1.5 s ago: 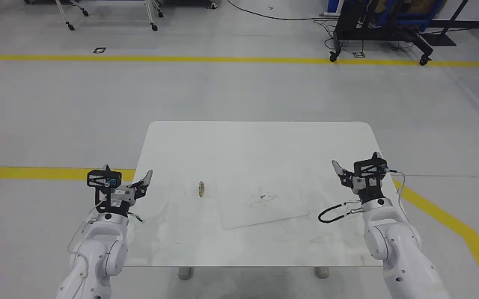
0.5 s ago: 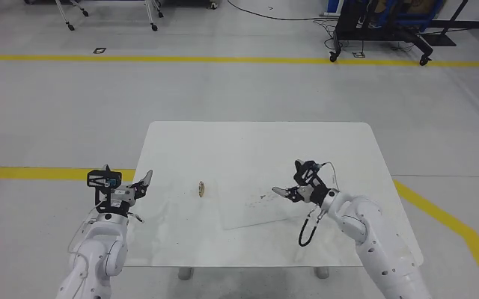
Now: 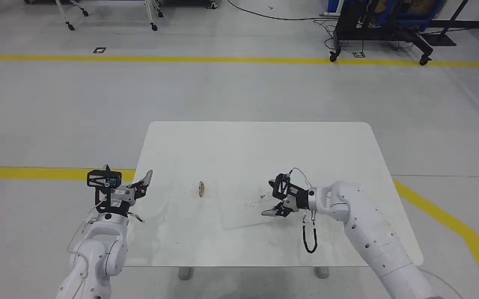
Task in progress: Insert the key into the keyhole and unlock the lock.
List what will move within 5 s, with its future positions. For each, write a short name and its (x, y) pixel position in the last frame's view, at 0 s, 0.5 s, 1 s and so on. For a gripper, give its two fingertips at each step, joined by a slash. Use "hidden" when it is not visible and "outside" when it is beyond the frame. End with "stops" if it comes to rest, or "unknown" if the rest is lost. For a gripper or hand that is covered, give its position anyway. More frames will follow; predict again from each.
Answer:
small metal key: (263, 197) (263, 194) (263, 192) (267, 176) (269, 161) (272, 155) (271, 155) (253, 161) (244, 163) (243, 164) (240, 164)
robot's left gripper: (107, 167)/(156, 172) (107, 167)/(156, 172) (107, 167)/(156, 172) (107, 167)/(156, 172) (107, 167)/(156, 172) (108, 162)/(158, 174) (198, 153)/(218, 166) (226, 156)/(229, 162) (239, 161)/(242, 165) (241, 163)/(242, 165) (238, 163)/(238, 163)
robot's right gripper: (263, 217)/(271, 183) (259, 201)/(259, 199) (259, 194)/(259, 194) (265, 180)/(265, 179) (269, 161)/(269, 161) (275, 150)/(275, 150) (275, 151)/(275, 150) (256, 156)/(256, 155) (245, 158)/(245, 158) stops

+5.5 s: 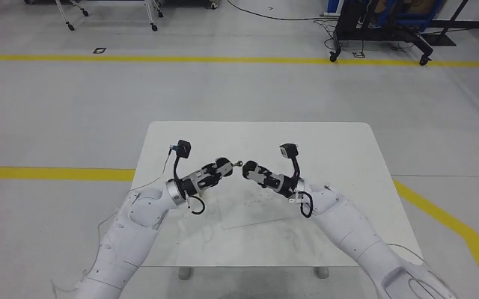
small metal key: (237, 164) (244, 178) (246, 181) (257, 176) (270, 170) (283, 164) stops
brass padlock: (201, 189) hidden hidden hidden hidden (201, 189) (201, 188) (204, 188) (204, 189) (206, 189) (213, 182)
robot's left gripper: (233, 164)/(233, 164) (243, 179)/(243, 180) (243, 180)/(243, 180) (222, 158)/(232, 171) (187, 174)/(214, 202) (195, 175)/(211, 188) (202, 183)/(203, 184) (209, 183)/(209, 184) (200, 180)/(212, 192) (206, 187)/(207, 188) (215, 180)/(215, 180)
robot's right gripper: (249, 174)/(244, 168) (250, 184)/(247, 178) (246, 182)/(246, 182) (259, 173)/(259, 173) (284, 166)/(284, 166) stops

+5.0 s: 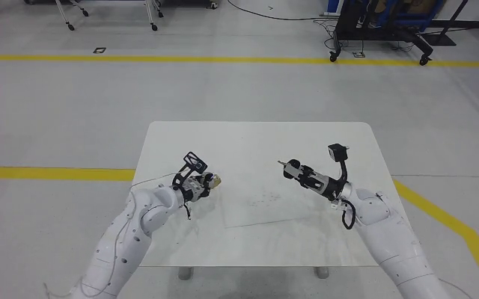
small metal key: (283, 164) (283, 164) (271, 149) (263, 149) (258, 136) (246, 141) (241, 143) (245, 141) (247, 141) (242, 153) (239, 171)
brass padlock: (213, 182) (217, 185) (224, 156) (225, 153) (224, 157) (230, 163) (231, 164) (226, 158) (223, 155) (228, 157) (228, 157)
robot's left gripper: (215, 180)/(215, 180) (219, 183)/(219, 184) (220, 153)/(220, 153) (219, 150)/(219, 150) (219, 154)/(219, 154) (229, 164)/(228, 163) (231, 163)/(231, 162) (230, 161)/(229, 161) (221, 149)/(220, 149) (226, 152)/(226, 151) (225, 152)/(225, 151)
robot's right gripper: (284, 166)/(284, 166) (283, 166)/(283, 166) (271, 151)/(271, 151) (264, 151)/(264, 151) (259, 139)/(259, 139) (245, 143)/(245, 143) (238, 148)/(238, 148) (237, 148)/(237, 148) (247, 147)/(247, 147) (244, 153)/(244, 153) (239, 172)/(239, 173)

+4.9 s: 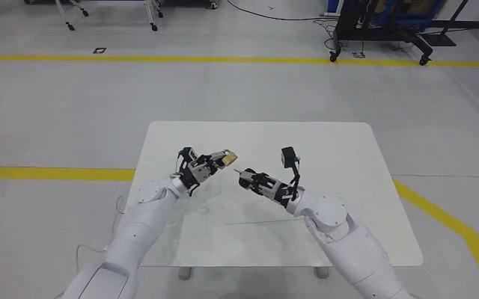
small metal key: (239, 172) (238, 168) (238, 164) (238, 163) (237, 166) (236, 168) (229, 170) (228, 167) (232, 164) (232, 163) (229, 159)
robot's left gripper: (225, 152)/(225, 151) (224, 151)/(224, 151) (224, 152)/(224, 151) (225, 152)/(225, 152) (227, 157)/(227, 156) (229, 159)/(229, 159) (224, 154)/(224, 153) (229, 155)/(229, 154) (234, 155)/(234, 154) (233, 154)/(233, 154) (226, 143)/(226, 143)
robot's right gripper: (240, 174)/(240, 174) (238, 169)/(238, 169) (236, 166)/(237, 166) (238, 164)/(238, 164) (236, 168)/(237, 168) (235, 168)/(236, 169) (238, 154)/(246, 173) (256, 150)/(245, 163) (234, 160)/(234, 160) (233, 158)/(233, 158) (237, 158)/(235, 167)

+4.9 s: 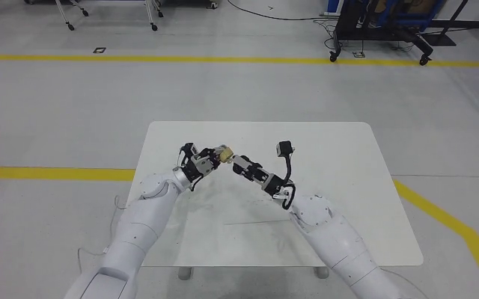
small metal key: (229, 159) (229, 158) (230, 158) (231, 159) (233, 159) (231, 163) (226, 170) (224, 176) (236, 186) (248, 200) (248, 202)
brass padlock: (225, 153) (224, 149) (224, 150) (225, 151) (227, 153) (225, 156) (222, 160) (221, 164) (234, 176) (248, 191) (249, 193)
robot's left gripper: (228, 146)/(228, 146) (226, 141)/(226, 141) (227, 142)/(227, 142) (227, 144)/(227, 143) (228, 146)/(228, 146) (228, 148)/(228, 148) (224, 144)/(224, 144) (228, 151)/(228, 151) (237, 164)/(237, 164) (253, 183)/(253, 183) (246, 185)/(255, 185)
robot's right gripper: (235, 157)/(236, 163) (236, 156)/(231, 170) (232, 155)/(229, 164) (230, 158)/(230, 158) (233, 156)/(233, 157) (236, 158)/(236, 158) (253, 148)/(242, 165) (271, 145)/(250, 172) (285, 142)/(276, 158) stops

